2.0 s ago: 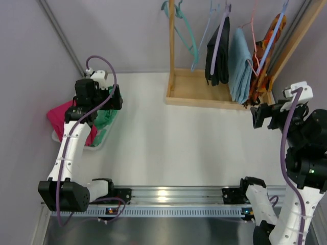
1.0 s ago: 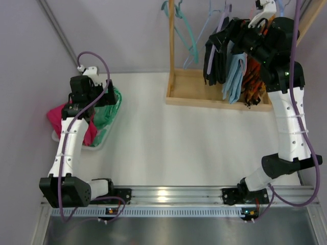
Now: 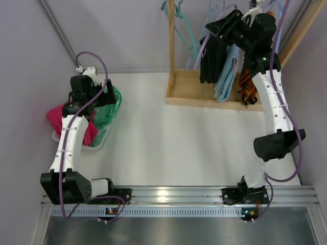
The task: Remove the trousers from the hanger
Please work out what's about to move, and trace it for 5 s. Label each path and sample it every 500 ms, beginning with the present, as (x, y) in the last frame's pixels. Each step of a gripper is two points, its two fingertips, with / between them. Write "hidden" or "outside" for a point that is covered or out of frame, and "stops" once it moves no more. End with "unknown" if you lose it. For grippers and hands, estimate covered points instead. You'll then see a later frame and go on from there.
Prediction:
black trousers: (214, 52) (219, 50) (215, 50) (211, 51) (209, 75) (208, 92) (208, 99) (208, 100) (210, 107) (206, 98) (178, 90)
lilac plastic hanger: (212, 35) (216, 34) (217, 35) (219, 38) (220, 67) (219, 87) (219, 95) (219, 95) (222, 98) (223, 107) (222, 113)
light blue trousers: (228, 66) (236, 68) (236, 68) (237, 67) (236, 66) (235, 64) (235, 63) (234, 63) (235, 63) (232, 61) (236, 66)
pink wire hanger: (240, 40) (245, 40) (247, 40) (249, 40) (250, 40) (250, 40) (250, 40) (250, 40) (250, 40) (250, 40) (256, 41)
robot's left gripper: (97, 98)/(115, 96) (98, 99)/(116, 97) (101, 91)/(118, 91) (109, 83)/(126, 90) (141, 88)/(154, 104) (190, 105)/(200, 127) (201, 105)/(214, 124) (206, 103)/(212, 112) (206, 107)/(206, 108) (203, 90)/(203, 91) (168, 73)/(168, 73)
robot's right gripper: (207, 25)/(211, 29) (209, 28)/(209, 28) (215, 22)/(215, 22) (215, 30)/(215, 30) (217, 63)/(217, 63) (215, 90)/(215, 90) (215, 96)/(215, 96) (216, 97)/(216, 97) (218, 98)/(218, 98) (219, 104)/(219, 104) (217, 110)/(217, 110)

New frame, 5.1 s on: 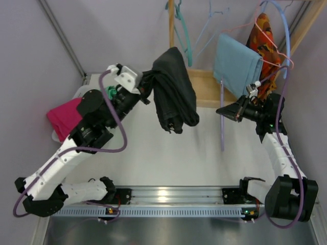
black trousers: (174, 89) (124, 91) (86, 103) (83, 105) (87, 106) stops
lilac plastic hanger: (222, 113) (222, 111) (222, 106) (224, 102) (226, 97) (226, 73) (226, 44) (224, 35) (219, 34) (213, 34) (215, 33)
light blue trousers: (237, 66) (236, 65) (236, 65) (234, 64) (234, 63) (234, 66) (233, 66) (236, 67) (231, 66) (230, 66) (228, 68)
pink wire hanger: (257, 41) (256, 40) (256, 40) (255, 40) (254, 40) (253, 40) (251, 40) (252, 40) (246, 41) stops
robot's left gripper: (158, 70)/(159, 70) (84, 82)/(85, 82) (54, 89)/(55, 89) (82, 82)/(83, 82) (78, 87)/(97, 85) (73, 75)/(95, 73) (77, 75)/(99, 73) stops
robot's right gripper: (217, 110)/(217, 110) (217, 110)/(217, 110) (216, 104)/(216, 104) (218, 99)/(218, 99) (221, 93)/(221, 93) (221, 70)/(221, 70) (221, 38)/(221, 38) (218, 29)/(218, 29) (213, 29)/(213, 29) (208, 28)/(210, 34) (215, 32)/(220, 41)

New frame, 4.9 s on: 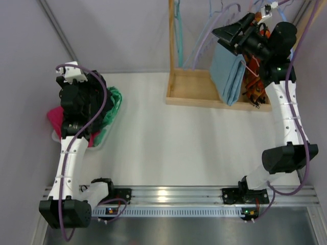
light blue trousers: (228, 69) (230, 65) (230, 66) (228, 66) (230, 66) (225, 69) (226, 67) (226, 69) (227, 67) (231, 52) (232, 64)
pink wire hanger: (245, 41) (249, 41) (250, 41) (249, 41) (243, 41) (231, 37) (229, 36) (228, 36) (228, 38) (230, 37) (229, 50)
robot's left gripper: (76, 77)/(98, 74) (78, 76)/(100, 74) (79, 76)/(101, 74) (80, 76)/(102, 74) (81, 76)/(103, 74) (81, 76)/(103, 74) (81, 76)/(103, 74) (81, 76)/(103, 74) (81, 76)/(103, 74) (83, 76)/(104, 74) (102, 82)/(122, 90)
robot's right gripper: (213, 31)/(218, 41) (248, 24)/(252, 33) (258, 18)/(265, 26) (250, 30)/(253, 34) (245, 30)/(245, 33) (229, 32)/(230, 36) (226, 29)/(227, 34) (218, 29)/(219, 32) (219, 31)/(219, 31) (221, 27)/(221, 27) (218, 48)/(218, 48)

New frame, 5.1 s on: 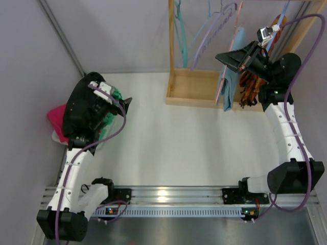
light blue trousers: (231, 70) (216, 82) (222, 96) (221, 92) (223, 91) (222, 91) (222, 91) (225, 91) (224, 92) (222, 90) (216, 94)
pink wire hanger: (229, 55) (230, 76) (230, 82) (232, 79) (233, 76) (232, 76) (232, 76) (232, 76) (232, 76) (232, 75) (231, 79)
robot's left gripper: (114, 86)/(131, 97) (166, 100)/(177, 118) (201, 100)/(212, 118) (203, 91)/(218, 106) (204, 96)/(220, 112) (206, 93)/(223, 107) (208, 88)/(223, 98) (209, 86)/(225, 97) (210, 86)/(229, 99) (214, 90)/(223, 97) (212, 90)/(213, 91)
robot's right gripper: (217, 55)/(217, 55) (218, 79)/(218, 79) (218, 81)/(218, 81) (220, 77)/(220, 77) (221, 73)/(221, 73) (221, 73)/(221, 73) (221, 73)/(221, 73) (221, 73)/(221, 73) (221, 73)/(221, 73) (221, 73)/(221, 73) (224, 75)/(224, 75)

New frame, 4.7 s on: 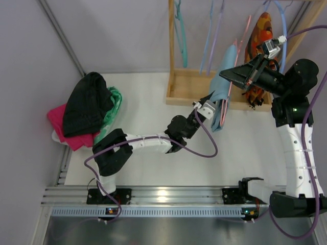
light blue trousers: (221, 89) (214, 97) (210, 101) (212, 86) (203, 73) (163, 80) (122, 87) (74, 100) (42, 132) (55, 132) (76, 121)
pink wire hanger: (232, 75) (231, 81) (228, 93) (225, 106) (223, 113) (223, 111) (223, 109) (223, 107) (220, 105) stops
robot's left gripper: (215, 91)/(218, 92) (209, 89)/(211, 90) (208, 79)/(210, 80) (211, 61)/(212, 62) (199, 35)/(201, 36) (175, 68)/(177, 69) (125, 65)/(127, 66) (36, 70)/(39, 70) outside (16, 98)/(18, 97) (69, 84)/(71, 84)
robot's right gripper: (221, 73)/(221, 73) (223, 80)/(223, 80) (220, 98)/(220, 98) (220, 111)/(220, 111) (218, 120)/(218, 120) (218, 120)/(218, 120) (219, 118)/(219, 118) (220, 113)/(220, 113) (216, 109)/(216, 109) stops

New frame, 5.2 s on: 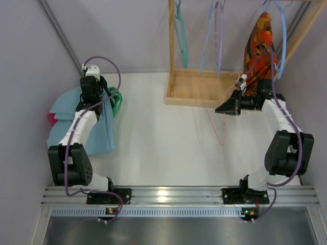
pink wire hanger: (219, 105) (220, 104) (224, 101) (236, 90) (238, 96) (239, 102) (240, 109) (237, 116) (236, 117) (243, 107) (246, 105)
robot's left gripper: (86, 89)/(92, 89) (84, 94)/(103, 96) (97, 107)/(116, 111) (113, 94)/(130, 101) (149, 79)/(161, 89) (191, 73)/(196, 95) (237, 99)/(232, 115) (245, 100)/(241, 112) (246, 102)/(244, 106) (253, 86)/(253, 87) (253, 84)/(253, 84)
robot's right gripper: (215, 111)/(215, 111) (216, 110)/(216, 110) (218, 109)/(218, 109) (231, 89)/(231, 89) (228, 77)/(228, 77) (230, 110)/(230, 110) (232, 125)/(232, 125) (231, 131)/(231, 131) (228, 133)/(228, 133) (231, 134)/(235, 133) (237, 136)/(243, 136)

